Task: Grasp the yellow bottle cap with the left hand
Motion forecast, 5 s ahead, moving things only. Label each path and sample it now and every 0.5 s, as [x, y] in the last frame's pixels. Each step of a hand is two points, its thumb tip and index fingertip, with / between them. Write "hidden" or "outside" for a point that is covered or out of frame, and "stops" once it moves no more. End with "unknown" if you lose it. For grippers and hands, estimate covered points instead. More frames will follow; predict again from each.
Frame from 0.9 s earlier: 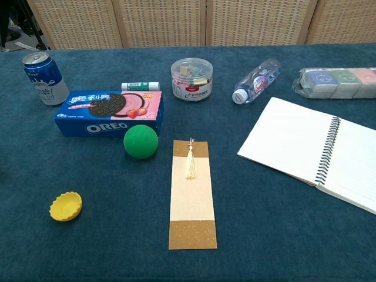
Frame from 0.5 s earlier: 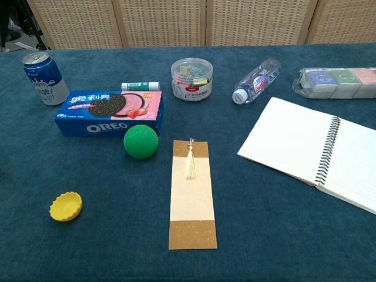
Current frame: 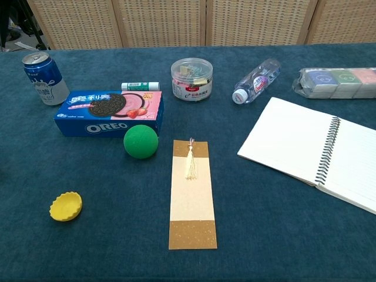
yellow toy chick: hidden hidden hidden hidden hidden hidden [0, 166] [15, 160] [46, 166] [65, 184] [67, 198]
left robot hand: outside outside outside outside outside outside [0, 175]/[0, 156] [11, 170]/[23, 150] [39, 177]/[53, 156] [57, 196]/[74, 173] [59, 210]/[77, 187]

